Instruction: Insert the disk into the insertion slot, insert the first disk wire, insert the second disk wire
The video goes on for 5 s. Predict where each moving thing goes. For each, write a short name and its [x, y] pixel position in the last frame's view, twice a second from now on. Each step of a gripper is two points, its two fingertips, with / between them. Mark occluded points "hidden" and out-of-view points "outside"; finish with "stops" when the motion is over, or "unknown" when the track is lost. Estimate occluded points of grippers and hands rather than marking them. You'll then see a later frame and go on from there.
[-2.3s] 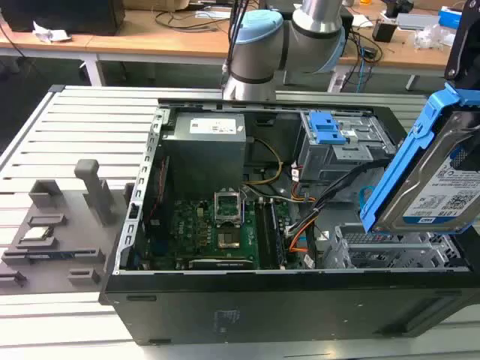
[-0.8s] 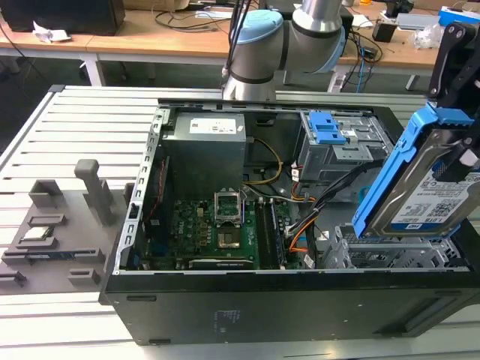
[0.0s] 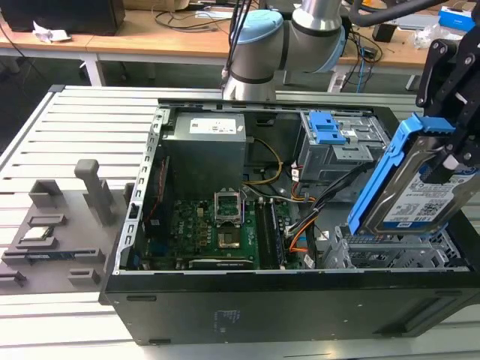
hard disk in blue caddy: [415, 178] [412, 181] [410, 185] [407, 188] [404, 193] [399, 200] [395, 206] [392, 210] [389, 216] [377, 240] [373, 249]
black Robotiq gripper: [433, 181]/[429, 168] [429, 185]/[426, 172] [426, 188]/[422, 175] [423, 192]/[419, 179] [419, 197]/[415, 184] [413, 204]/[410, 192] [407, 211]/[404, 199] [403, 216]/[401, 203] [402, 218]/[398, 204] [402, 218]/[393, 201] [402, 217]/[391, 199]

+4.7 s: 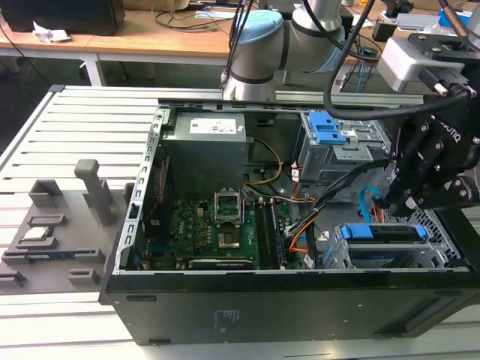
black Robotiq gripper: [402, 218]/[391, 200] [402, 216]/[391, 198] [402, 214]/[391, 197] [401, 213]/[391, 195] [406, 205]/[396, 190] [409, 198]/[400, 186] [402, 201]/[397, 190] [403, 202]/[396, 188] [404, 202]/[395, 186] [401, 204]/[392, 189] [397, 206]/[389, 192]

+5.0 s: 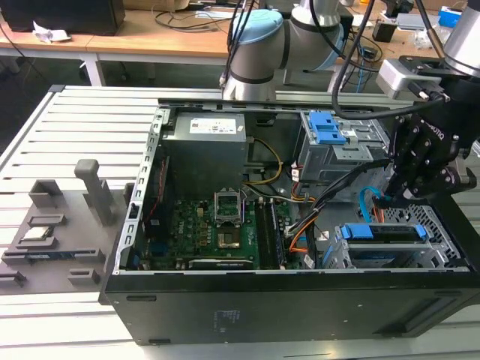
red and orange power wire with black connector: [383, 209] [383, 209] [383, 210] [387, 214] [389, 216] stops
black Robotiq gripper: [397, 206]/[389, 192] [397, 205]/[391, 194] [397, 207]/[394, 199] [401, 219]/[399, 213] [402, 224]/[400, 218] [403, 227]/[401, 221] [403, 229]/[401, 222] [403, 229]/[401, 222] [402, 230]/[400, 223] [403, 231]/[400, 225] [408, 222]/[405, 215]

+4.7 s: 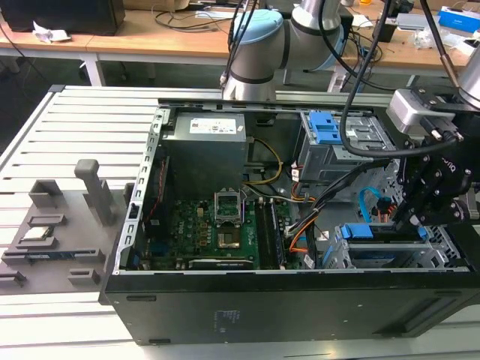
black Robotiq gripper: [403, 232]/[401, 225] [411, 215]/[408, 209] [417, 204]/[414, 197] [421, 204]/[413, 192] [422, 206]/[410, 189] [411, 206]/[400, 190] [401, 207]/[392, 192] [393, 209]/[384, 193] [385, 211]/[377, 195] [382, 210]/[378, 200] [381, 212]/[378, 205]

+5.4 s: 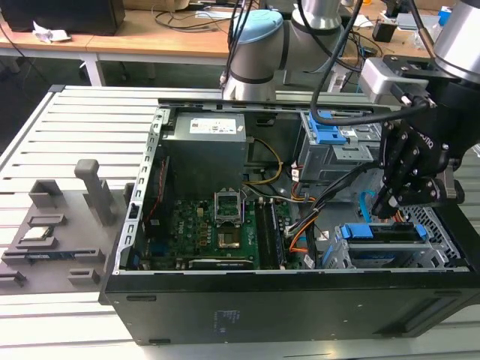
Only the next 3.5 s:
black Robotiq gripper: [382, 217]/[379, 210] [384, 221]/[380, 213] [386, 224]/[382, 216] [387, 226]/[383, 218] [387, 228]/[384, 221] [387, 231]/[382, 221] [389, 229]/[383, 217] [399, 211]/[393, 201]

